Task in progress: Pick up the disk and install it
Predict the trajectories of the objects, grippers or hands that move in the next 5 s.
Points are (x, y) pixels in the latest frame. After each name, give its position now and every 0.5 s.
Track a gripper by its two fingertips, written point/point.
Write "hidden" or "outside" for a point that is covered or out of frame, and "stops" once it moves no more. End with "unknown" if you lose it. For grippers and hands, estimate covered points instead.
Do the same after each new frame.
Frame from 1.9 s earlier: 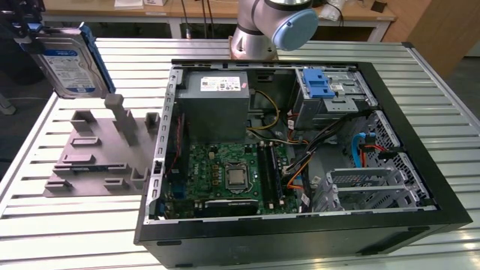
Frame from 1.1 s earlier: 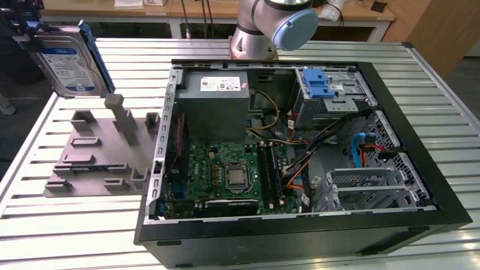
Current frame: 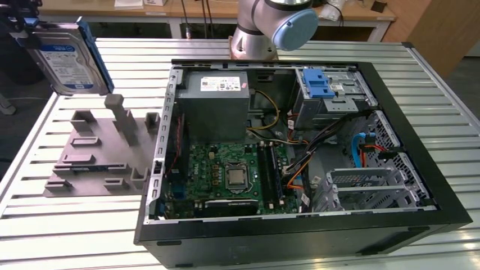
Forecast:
black robot gripper: (32, 47)/(35, 41) (31, 45)/(34, 39) (31, 44)/(34, 38) (30, 43)/(33, 37) (30, 43)/(33, 37) (29, 42)/(32, 36) (29, 42)/(32, 36) (29, 41)/(32, 35) stops

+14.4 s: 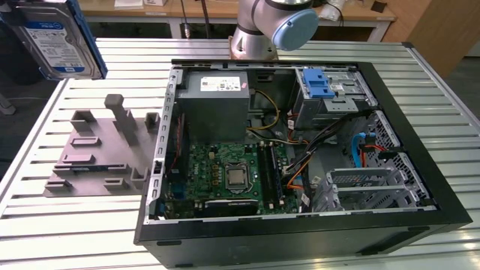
black robot gripper: (18, 24)/(21, 18) (18, 23)/(20, 17) (17, 23)/(20, 16) (17, 22)/(19, 16) (17, 21)/(19, 15) (16, 20)/(19, 14) (15, 19)/(18, 13) (14, 17)/(17, 11) (13, 16)/(16, 10) stops

